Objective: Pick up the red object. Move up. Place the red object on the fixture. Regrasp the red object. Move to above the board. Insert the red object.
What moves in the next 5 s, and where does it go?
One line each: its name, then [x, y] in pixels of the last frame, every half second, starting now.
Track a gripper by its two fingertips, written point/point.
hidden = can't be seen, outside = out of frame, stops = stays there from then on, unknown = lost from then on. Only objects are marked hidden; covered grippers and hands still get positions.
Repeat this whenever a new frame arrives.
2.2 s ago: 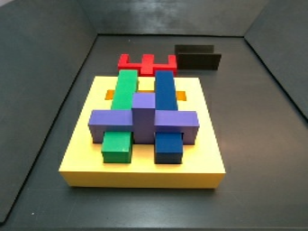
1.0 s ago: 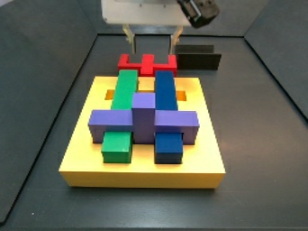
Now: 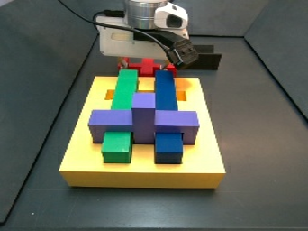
red three-pronged block: [147, 67] [147, 67] [145, 66] [144, 63] [145, 55] [145, 47] [147, 37] [157, 15] [169, 14] [180, 21] [191, 28]
white two-finger robot gripper: [128, 74]/[161, 75] [128, 73]/[161, 74] [138, 73]/[153, 73] [137, 69]/[152, 70] [137, 63]/[152, 64] [137, 57]/[152, 57] [139, 46]/[154, 46] [149, 23]/[165, 21] [162, 19]/[177, 17] [173, 24]/[188, 23] [184, 29]/[200, 28]

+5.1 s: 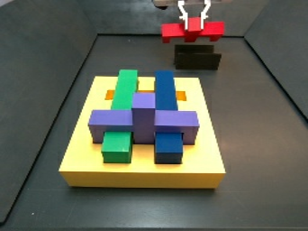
red three-pronged block: [193, 30] [200, 43] [199, 47] stops
white two-finger robot gripper: [186, 30]/[202, 29] [194, 43]/[209, 42] [189, 46]/[214, 45] [187, 46]/[219, 45] [189, 39]/[223, 38] [194, 29]/[229, 29] [200, 22]/[236, 23] [200, 22]/[235, 23] [197, 25]/[231, 25] [192, 33]/[226, 33] [190, 39]/[221, 39]

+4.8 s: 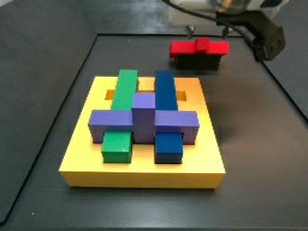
red three-pronged block: [199, 49] [198, 49] [197, 48] [197, 47] [199, 43] [201, 39] [203, 27] [206, 0] hidden hidden [202, 0]
white two-finger robot gripper: [189, 39]/[223, 39] [190, 40]/[217, 40] [191, 42]/[211, 42] [192, 42]/[207, 42] [195, 38]/[209, 38] [197, 33]/[211, 33] [198, 29]/[213, 29] outside outside outside outside

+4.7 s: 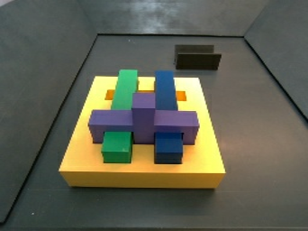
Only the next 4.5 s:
red three-pronged block: hidden [202, 0] [180, 22] [159, 45] [145, 57] [143, 67] [145, 72] [144, 72] [142, 72] [146, 80]
white two-finger robot gripper: outside outside outside [146, 36]/[172, 36] [132, 51]/[156, 50] [131, 62]/[155, 61] [134, 66]/[156, 66] [132, 66]/[154, 66] [131, 67]/[153, 66] [135, 74]/[157, 74]

